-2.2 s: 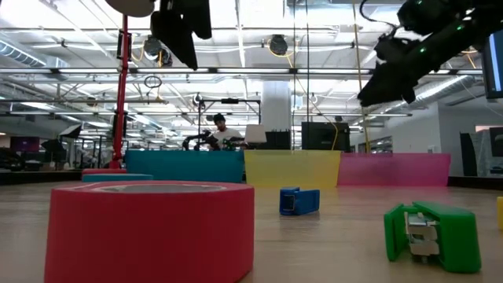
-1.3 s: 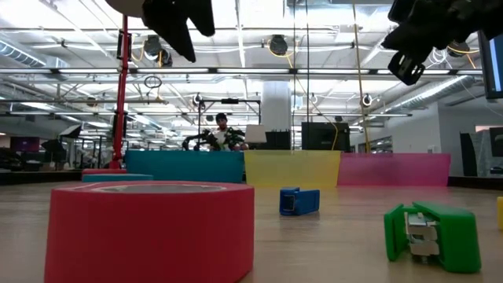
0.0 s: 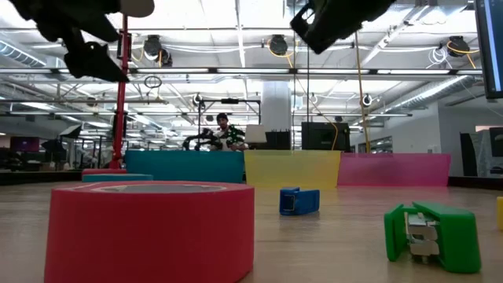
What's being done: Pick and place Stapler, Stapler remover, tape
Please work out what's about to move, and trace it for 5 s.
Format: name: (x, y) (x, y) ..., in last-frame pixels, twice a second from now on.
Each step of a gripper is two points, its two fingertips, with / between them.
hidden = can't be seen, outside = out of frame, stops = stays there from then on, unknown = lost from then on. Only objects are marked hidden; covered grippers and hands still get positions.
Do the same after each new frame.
blue stapler: (299, 201) (299, 201) (299, 201) (299, 201) (299, 201) (296, 201) (296, 184) (311, 119) hidden hidden hidden
robot's left gripper: (130, 81)/(122, 43) (106, 96)/(90, 54) (108, 94)/(93, 50) (108, 94)/(94, 50) (108, 94)/(94, 50) (108, 94)/(94, 50) (108, 94)/(94, 50) (116, 83)/(102, 36) (121, 76)/(108, 27) stops
robot's right gripper: (308, 33)/(308, 33) (293, 98)/(291, 98) (290, 93)/(266, 97) (291, 119)/(250, 118) (310, 188)/(262, 178) (300, 192)/(273, 185) (284, 172)/(276, 169) (340, 118)/(339, 116) (405, 132)/(407, 130) (407, 144)/(411, 142) (405, 157)/(410, 154)

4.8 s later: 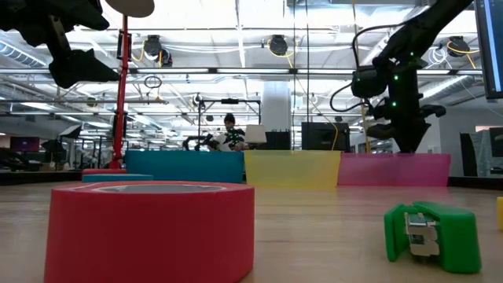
robot's left gripper: (121, 77)/(110, 27) (121, 77)/(110, 27) (120, 75)/(106, 23) (118, 75)/(102, 22) (118, 75)/(101, 22) (118, 77)/(99, 27) (118, 79)/(99, 31) stops
robot's right gripper: (407, 156)/(412, 154) (404, 157)/(411, 154) (400, 159)/(410, 156) (383, 134)/(392, 138) (421, 63)/(433, 74) outside outside outside outside outside outside

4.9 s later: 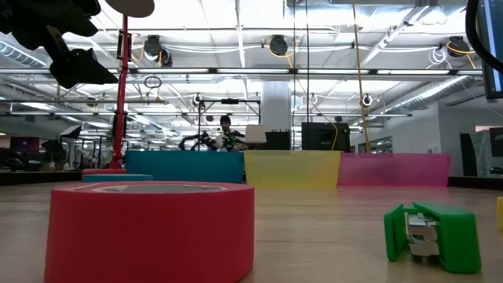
green staple remover: hidden hidden hidden (390, 70) (402, 101) (404, 135) hidden hidden hidden hidden hidden
robot's left gripper: (118, 79)/(98, 33) (118, 78)/(98, 31) (119, 78)/(98, 32) (124, 75)/(109, 31) (135, 69)/(134, 25) (136, 65)/(137, 19) (136, 64)/(137, 17) (136, 64)/(136, 17) (136, 64)/(136, 17) (132, 62)/(125, 10) (126, 58)/(105, 1)
robot's right gripper: outside outside (436, 38)/(451, 50) (378, 73)/(384, 76) (404, 111)/(409, 110) (397, 146)/(403, 145) (395, 161)/(401, 159) (394, 161)/(400, 160) (389, 162)/(400, 160) (376, 121)/(382, 122) (363, 58)/(363, 58)

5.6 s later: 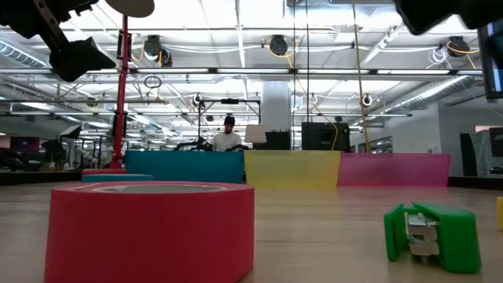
robot's left gripper: (115, 63)/(82, 1) (114, 65)/(84, 4) (114, 65)/(84, 3) (114, 65)/(85, 3) (116, 65)/(89, 5) (116, 65)/(87, 6) (116, 66)/(87, 7) (115, 68)/(88, 11) stops
robot's right gripper: outside outside outside outside outside outside outside outside outside outside (501, 42)/outside

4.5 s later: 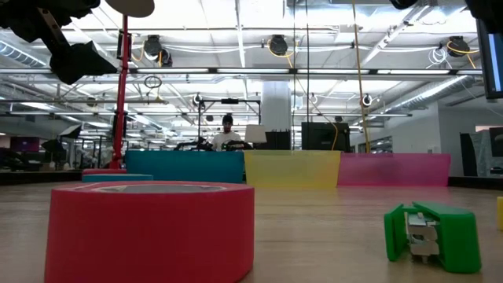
yellow stapler: (501, 214) (501, 214) (501, 214) (500, 214) (497, 214) (498, 213) (499, 211) (445, 155) (392, 96) (398, 125) hidden
robot's left gripper: (116, 69)/(89, 13) (116, 69)/(89, 13) (116, 69)/(89, 13) (116, 69)/(89, 13) (116, 69)/(89, 13) (118, 69)/(94, 15) (120, 70)/(97, 16) (121, 70)/(101, 17) (122, 70)/(102, 18) (127, 72)/(116, 26) (129, 74)/(121, 28)
robot's right gripper: outside (501, 42)/outside outside outside outside outside outside (426, 116)/(432, 120) (386, 96)/(390, 96) (399, 127)/(403, 126) (413, 160)/(417, 158)

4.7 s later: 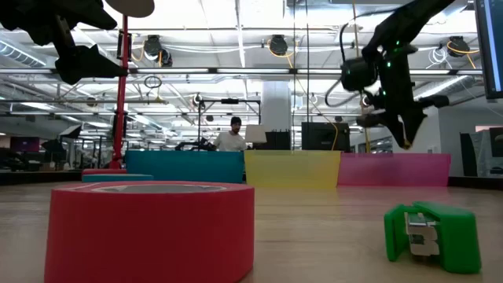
robot's left gripper: (128, 72)/(118, 26) (130, 75)/(123, 30) (128, 78)/(122, 34) (129, 73)/(122, 23) (139, 47)/outside (136, 46)/outside (129, 48)/outside (123, 66)/(105, 7) stops
robot's right gripper: (408, 146)/(412, 145) (413, 161)/(418, 159) (411, 164)/(420, 162) (407, 157)/(417, 154) (368, 104)/(376, 107) outside outside outside (392, 38)/(350, 54) (431, 42)/(326, 73) (441, 131)/(336, 141)

